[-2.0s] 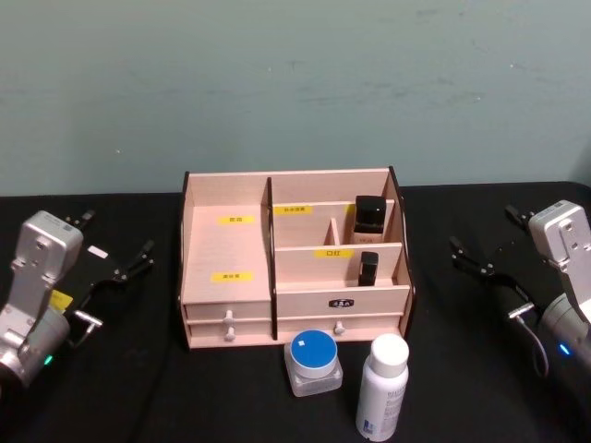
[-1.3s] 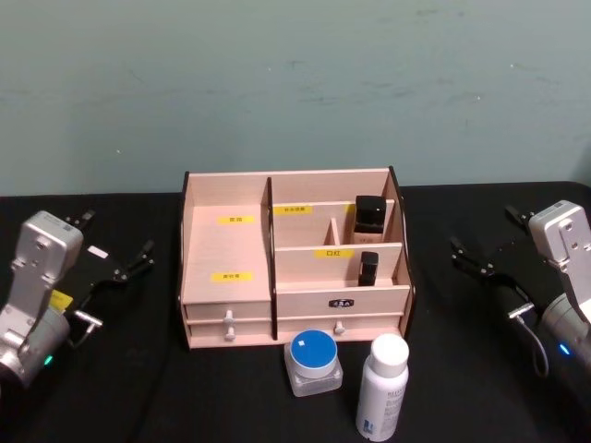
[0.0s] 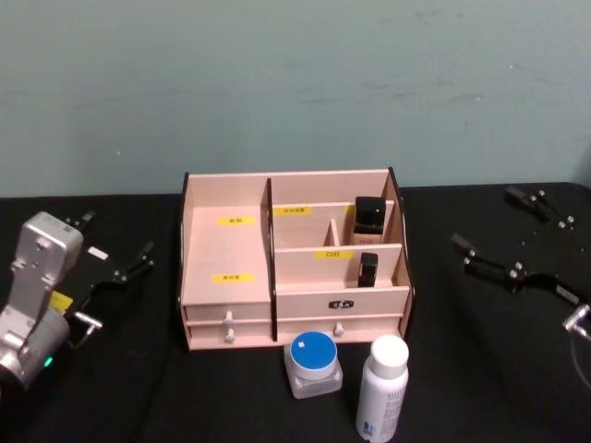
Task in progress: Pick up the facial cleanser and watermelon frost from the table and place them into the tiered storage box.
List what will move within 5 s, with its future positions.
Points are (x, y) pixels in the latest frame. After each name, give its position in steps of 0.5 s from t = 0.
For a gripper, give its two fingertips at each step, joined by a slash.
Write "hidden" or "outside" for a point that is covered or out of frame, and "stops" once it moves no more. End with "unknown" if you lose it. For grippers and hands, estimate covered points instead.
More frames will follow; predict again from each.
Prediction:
white bottle: (382, 389) (382, 389) (382, 389) (382, 389) (382, 389) (382, 389) (382, 389) (383, 389) (372, 360) (345, 291) (332, 214)
robot's right gripper: (462, 236)/(514, 191) (409, 291)/(454, 234) (392, 345)/(432, 288) (382, 376)/(420, 323) (376, 393)/(411, 342) (365, 398)/(399, 348) (356, 394)/(389, 344) (360, 385)/(384, 350) (360, 381)/(380, 351) (321, 310)/(342, 277) (312, 203)/(338, 176)

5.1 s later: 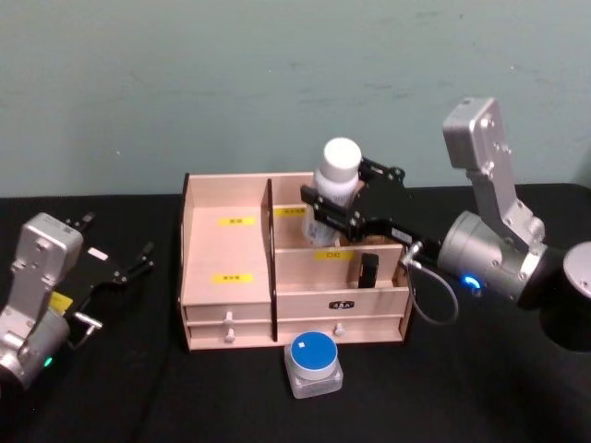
white bottle: (331, 193) (323, 191) (315, 189) (309, 197) (306, 207) (306, 217) stops
robot's right gripper: (310, 186)/(336, 160) (303, 169)/(328, 146) (295, 180)/(318, 158) (288, 189)/(311, 168) (285, 198)/(308, 177) (281, 202)/(313, 172) (288, 178)/(327, 141) (283, 189)/(323, 134) (289, 326)/(322, 270) (312, 373)/(348, 324) (309, 389)/(348, 343)

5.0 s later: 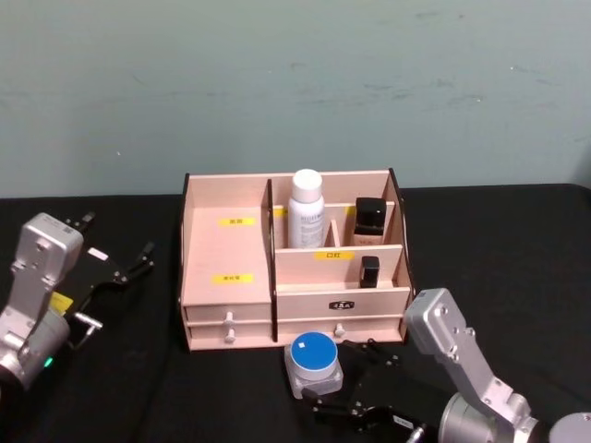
clear jar with blue lid: (313, 365) (313, 365) (313, 365) (313, 365) (311, 368) (309, 369) (294, 357) (270, 318) (245, 268) (231, 251) (226, 255)
robot's right gripper: (310, 390)/(349, 343) (299, 374)/(339, 330) (293, 375)/(333, 332) (290, 373)/(330, 331) (294, 369)/(326, 335) (295, 367)/(324, 337) (286, 363)/(314, 329) (251, 319)/(279, 280) (224, 261)/(252, 225) (214, 247)/(243, 215) (210, 253)/(238, 222)

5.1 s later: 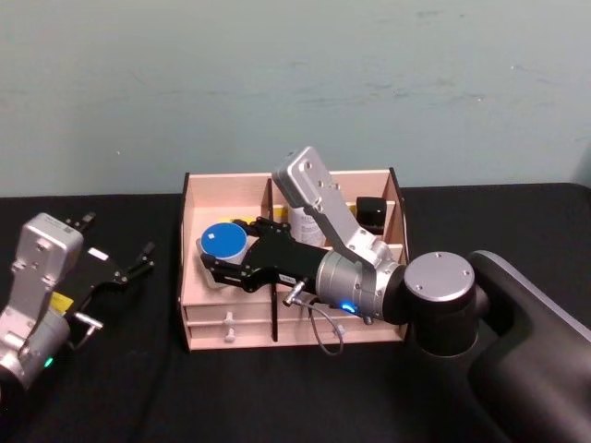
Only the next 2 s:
robot's right gripper: (209, 254)/(237, 223) (207, 257)/(242, 220) (204, 236)/(245, 191) (272, 213)/(323, 166) (445, 215)/(509, 188)

